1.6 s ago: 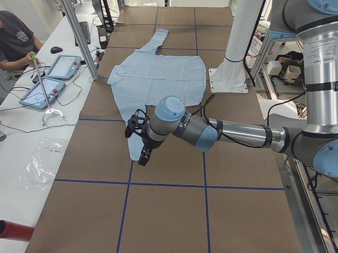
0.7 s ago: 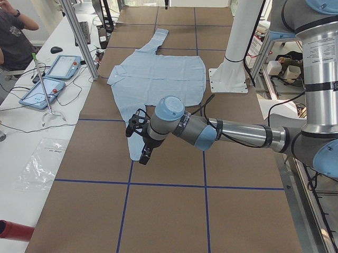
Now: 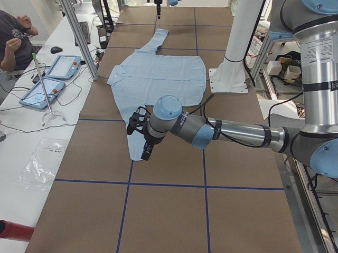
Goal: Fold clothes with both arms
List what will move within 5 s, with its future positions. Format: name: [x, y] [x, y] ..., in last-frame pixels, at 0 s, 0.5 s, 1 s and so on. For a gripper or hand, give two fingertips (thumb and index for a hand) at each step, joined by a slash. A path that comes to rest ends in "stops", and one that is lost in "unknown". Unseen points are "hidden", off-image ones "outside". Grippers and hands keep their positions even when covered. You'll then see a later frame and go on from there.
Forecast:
human hand on the right: [18, 19]/[21, 16] outside outside outside outside outside outside outside outside [1, 15]/[0, 12] [7, 20]/[6, 18]
robot's right gripper: [160, 19]/[159, 15] [157, 27]/[157, 23] [158, 28]/[158, 25] [159, 30]/[159, 27] [159, 31]/[159, 27] [159, 31]/[159, 28] [159, 31]/[159, 29] [158, 30]/[158, 30] [156, 27]/[156, 27] [156, 30]/[156, 30] [148, 49]/[148, 49]

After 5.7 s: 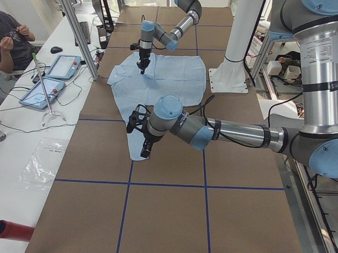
human hand on the left: [8, 37]/[12, 39] [3, 31]/[7, 33] outside outside outside outside outside outside outside outside outside
human hand on the right: [18, 28]/[17, 29] [21, 25]/[19, 27] [22, 24]/[20, 26] [23, 24]/[21, 26] [23, 24]/[21, 26] [23, 23]/[21, 25] [22, 23]/[20, 25] [22, 23]/[20, 25] [15, 20]/[14, 20] [9, 16]/[7, 14] [6, 16]/[5, 13]
robot's left gripper: [143, 154]/[148, 136] [143, 154]/[148, 136] [145, 151]/[150, 134] [137, 161]/[141, 145] [134, 159]/[138, 144] [133, 159]/[137, 146] [133, 160]/[135, 151] [132, 160]/[134, 155] [130, 158]/[130, 158] [129, 159]/[130, 155] [129, 162]/[131, 153]
robot's right gripper: [142, 74]/[142, 74] [141, 78]/[141, 78] [136, 82]/[142, 80] [137, 69]/[146, 67] [143, 52]/[151, 51] [146, 43]/[153, 42] stops

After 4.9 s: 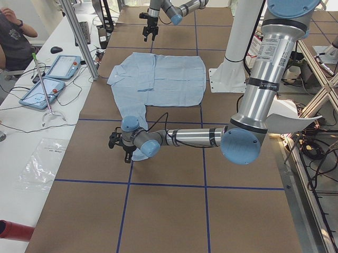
light blue shirt: [154, 87] [154, 87] [154, 87] [154, 87] [154, 87] [154, 87] [155, 84] [156, 81] stops
human hand on the right: [3, 13]/[2, 9] [16, 30]/[16, 30] [29, 48]/[31, 51] outside outside outside outside outside outside outside outside
robot's left gripper: [129, 162]/[131, 153] [130, 162]/[132, 154] [131, 162]/[133, 155] [132, 162]/[133, 155] [133, 161]/[134, 156] [134, 150]/[134, 150] [139, 113]/[139, 113] [147, 77]/[147, 76] [148, 59]/[148, 59] [147, 57]/[147, 57] [148, 56]/[147, 51]
robot's right gripper: [146, 42]/[153, 41] [146, 42]/[153, 41] [146, 42]/[153, 41] [146, 41]/[153, 41] [146, 41]/[153, 41] [146, 41]/[153, 41] [146, 38]/[153, 37] [149, 33]/[154, 30] stops

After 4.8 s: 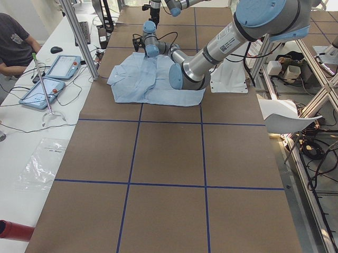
robot's left gripper: [147, 56]/[147, 55] [151, 56]/[148, 47] [156, 65]/[153, 56] [162, 72]/[162, 61] [164, 75]/[165, 62] [165, 76]/[164, 64] [165, 78]/[164, 66] [165, 78]/[164, 66] [165, 79]/[164, 67] [166, 85]/[165, 73] [182, 98]/[179, 88]
robot's right gripper: [151, 32]/[155, 29] [152, 33]/[157, 31] [168, 40]/[172, 38] [183, 51]/[188, 48] [191, 56]/[198, 54] [194, 57]/[200, 54] [195, 58]/[201, 56] [196, 59]/[200, 57] stops

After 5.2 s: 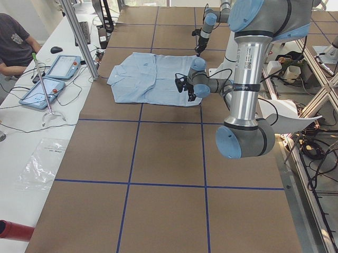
robot's left gripper: [188, 100]/[185, 91] [198, 105]/[194, 97] [199, 106]/[195, 101] [198, 106]/[196, 102] [198, 106]/[196, 102] [199, 106]/[198, 103] [199, 104]/[199, 104] [200, 100]/[200, 100] [206, 87]/[206, 87] [209, 82]/[209, 82] [190, 81]/[190, 81]
robot's right gripper: [198, 57]/[198, 57] [197, 56]/[197, 56] [197, 56]/[197, 56] [197, 56]/[197, 56] [197, 56]/[197, 56] [197, 56]/[197, 56] [197, 56]/[197, 56] [197, 55]/[197, 55] [200, 49]/[200, 49] [201, 45]/[201, 45] [189, 40]/[189, 40]

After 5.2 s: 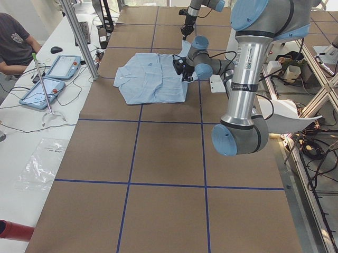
light blue shirt: [155, 77] [151, 77] [148, 77] [145, 78] [144, 78] stops
robot's left gripper: [183, 81]/[183, 81] [167, 80]/[167, 80] [151, 85]/[151, 85] [142, 91]/[142, 91] [131, 96]/[131, 96] [125, 98]/[125, 98] [123, 100]/[123, 100] [123, 100]/[123, 99] [126, 97]/[125, 92] stops
robot's right gripper: [184, 40]/[184, 40] [168, 39]/[169, 39] [155, 41]/[155, 41] [148, 43]/[148, 43] [140, 45]/[140, 45] [137, 47]/[137, 47] [137, 50]/[137, 50] [137, 51]/[138, 51] [142, 49]/[150, 46] [157, 49]/[165, 46] [160, 54]/[167, 51]

